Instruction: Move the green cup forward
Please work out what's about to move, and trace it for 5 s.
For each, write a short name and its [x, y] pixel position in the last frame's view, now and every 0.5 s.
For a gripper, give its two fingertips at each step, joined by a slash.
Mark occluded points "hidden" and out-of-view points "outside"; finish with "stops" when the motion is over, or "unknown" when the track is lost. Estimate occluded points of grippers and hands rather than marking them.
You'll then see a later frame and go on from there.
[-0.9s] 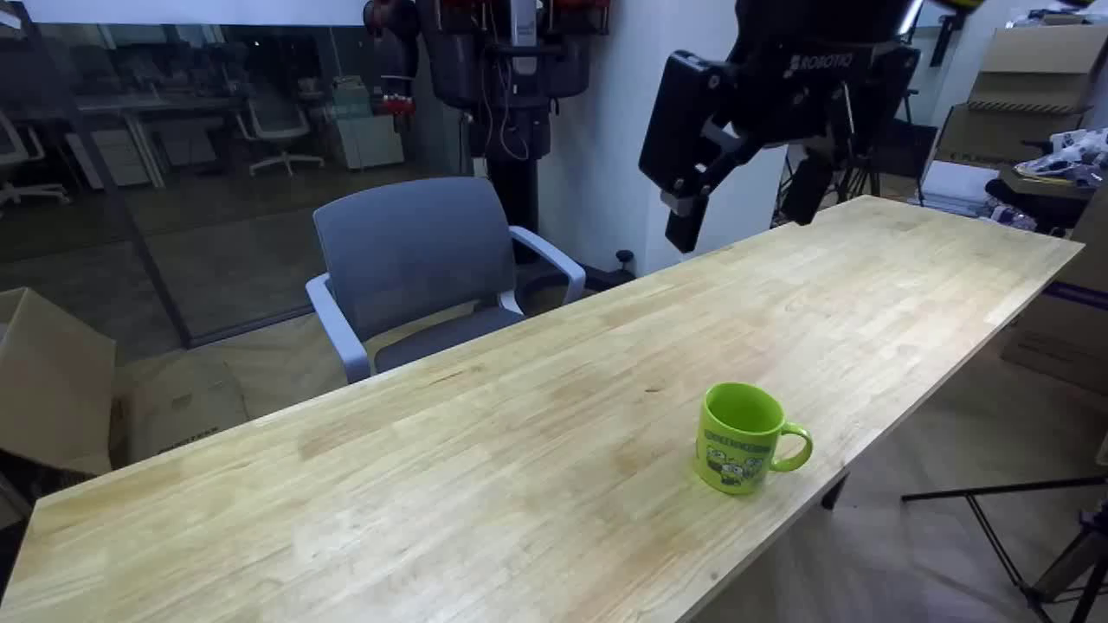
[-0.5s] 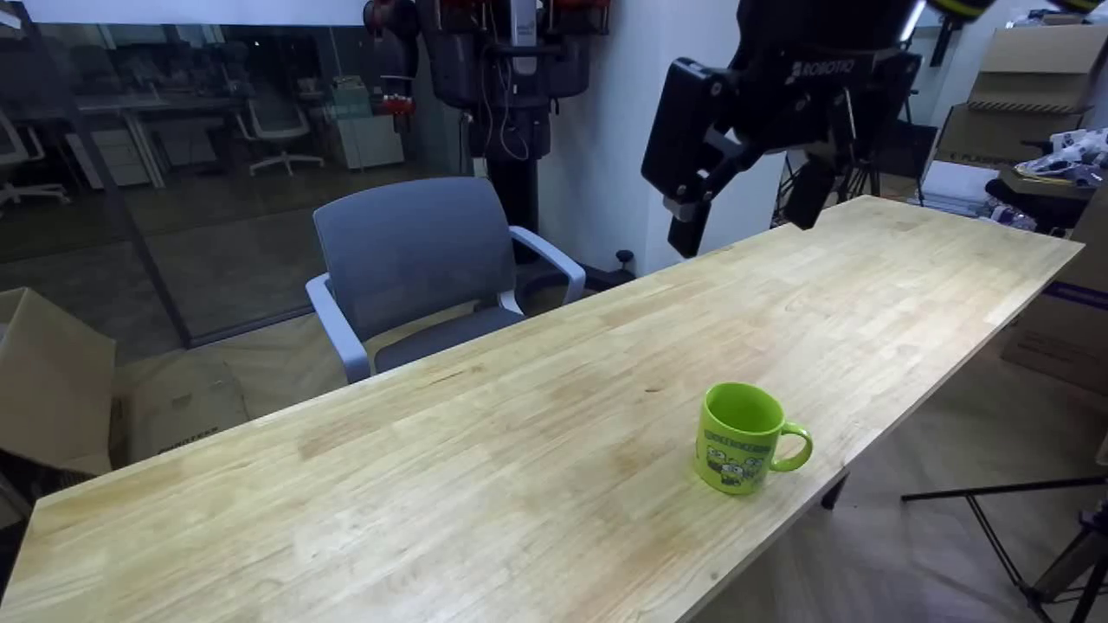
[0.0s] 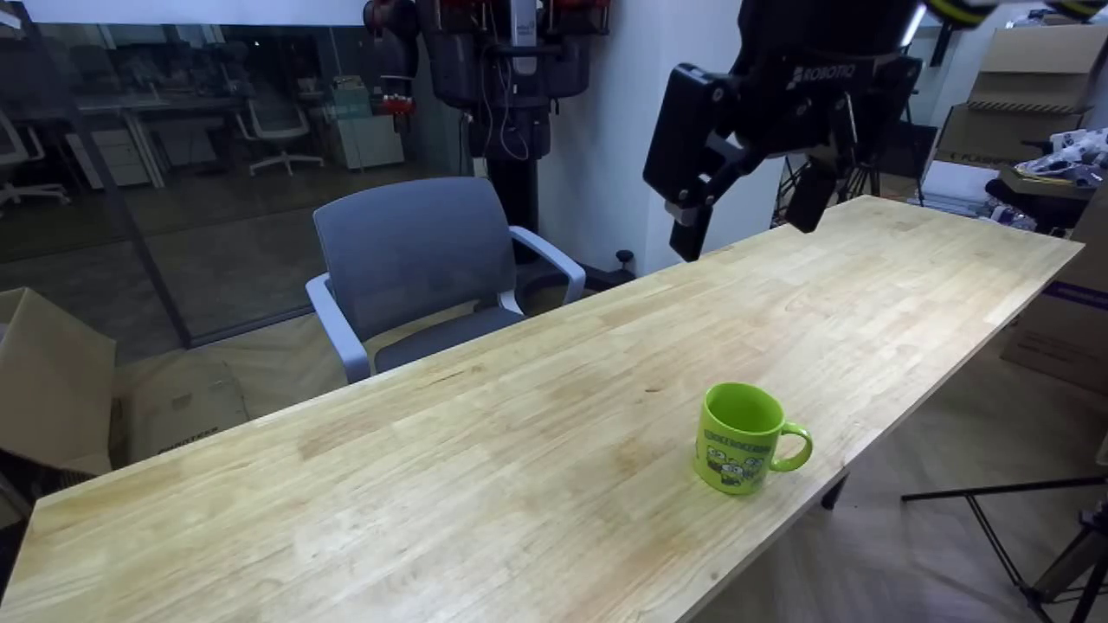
gripper: [790, 223]/[684, 248] [791, 223]/[684, 248] [807, 242]/[716, 251] [803, 246]/[711, 257] [821, 243]/[737, 250] [860, 298]/[800, 319] [862, 307]/[802, 328] [862, 334]/[809, 358] [847, 347]/[799, 372] [820, 345]/[772, 374] [788, 361]/[743, 393]

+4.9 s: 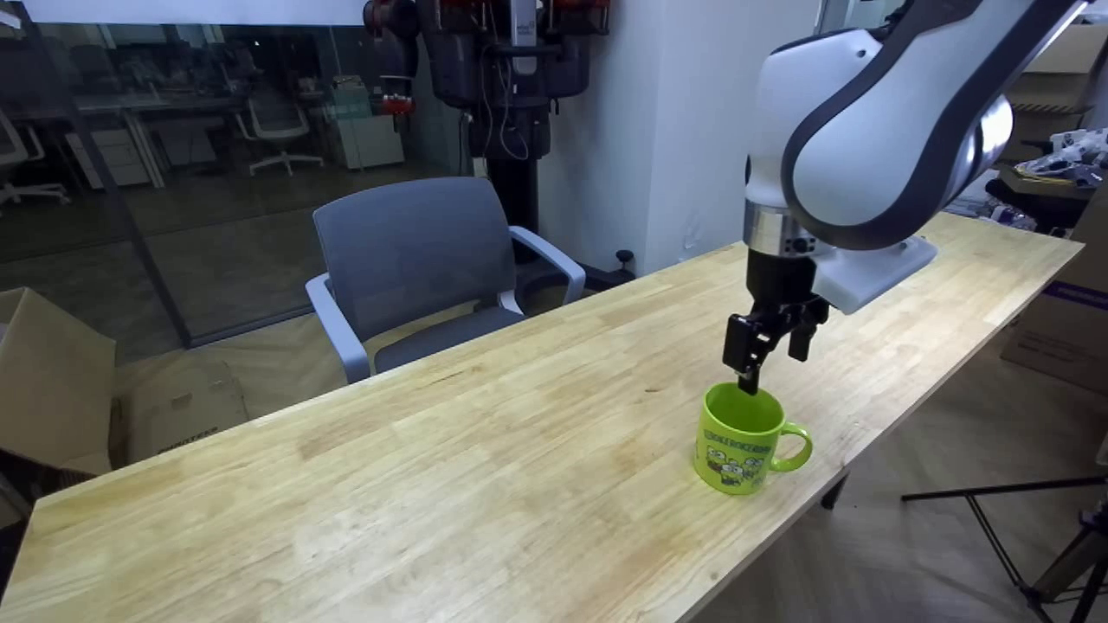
green cup with cartoon print: [743, 440] [743, 440] [743, 440] [738, 440] [732, 434] [723, 416] [706, 372] [682, 350] [656, 349] [645, 346] [644, 346]
gripper: [795, 358]/[749, 389] [782, 371]/[737, 403] [771, 395]/[745, 415] [755, 414]/[750, 418] [754, 415]/[750, 419] [749, 399]/[744, 401] [746, 340]/[740, 341] [710, 346]/[704, 347] [680, 340]/[674, 341] [670, 337]/[664, 338] [675, 329]/[651, 331]

